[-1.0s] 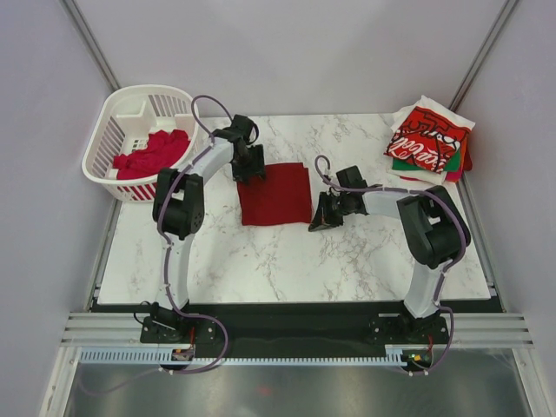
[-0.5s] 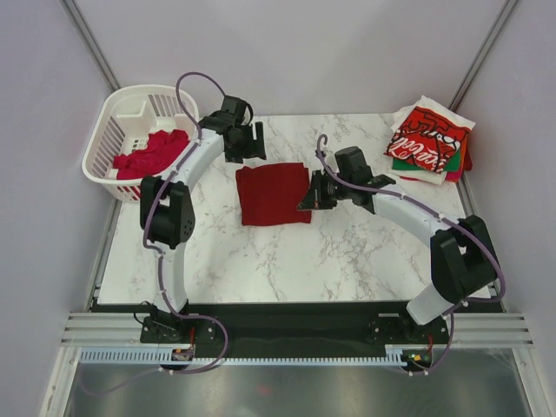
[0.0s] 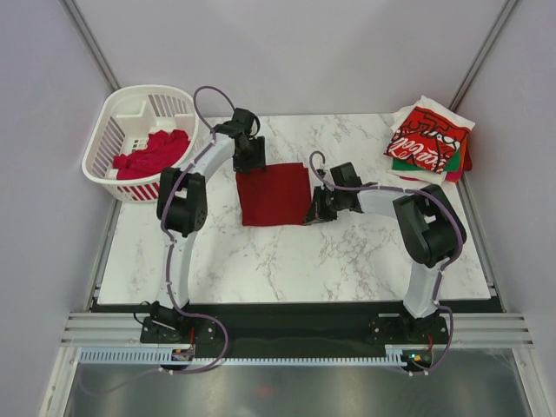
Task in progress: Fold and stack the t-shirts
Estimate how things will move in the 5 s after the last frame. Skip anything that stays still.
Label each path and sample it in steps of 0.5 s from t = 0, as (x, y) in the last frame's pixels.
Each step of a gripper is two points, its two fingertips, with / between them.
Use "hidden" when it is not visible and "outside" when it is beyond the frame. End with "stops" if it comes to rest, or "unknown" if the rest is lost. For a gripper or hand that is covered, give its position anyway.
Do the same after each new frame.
folded dark red t-shirt: (275, 194) (275, 194) (275, 194) (275, 194) (275, 194) (276, 193) (290, 187) (341, 153) (399, 131) (423, 130) (425, 130)
robot's left gripper: (249, 173)/(265, 171) (247, 171)/(270, 168) (233, 144)/(260, 141) (213, 221)/(240, 220) (204, 228)/(232, 228) stops
robot's right gripper: (305, 222)/(305, 222) (309, 234)/(309, 234) (306, 178)/(328, 178) (302, 172)/(322, 176) (297, 168)/(311, 171) (300, 174)/(300, 174) (315, 156)/(315, 156) (355, 120)/(355, 120) (409, 85)/(409, 85) (465, 116)/(465, 116) (460, 138)/(463, 141)

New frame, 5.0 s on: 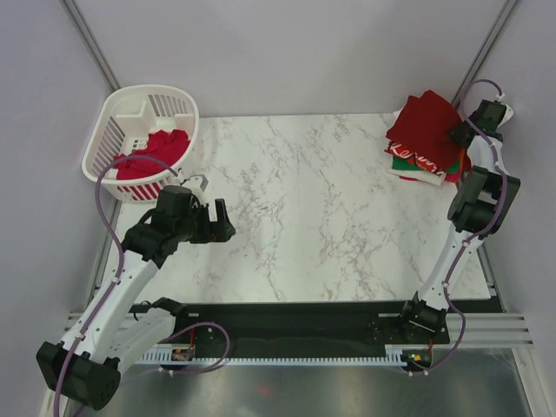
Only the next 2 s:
robot's left gripper: (206, 231)/(234, 230) (206, 230)/(234, 229) (205, 228)/(233, 227) (205, 228)/(233, 227) (176, 209)/(206, 201)
robot's right gripper: (458, 136)/(465, 143) (476, 129)/(497, 149) (533, 69)/(554, 97) (298, 192)/(323, 188) (312, 238)/(336, 235)

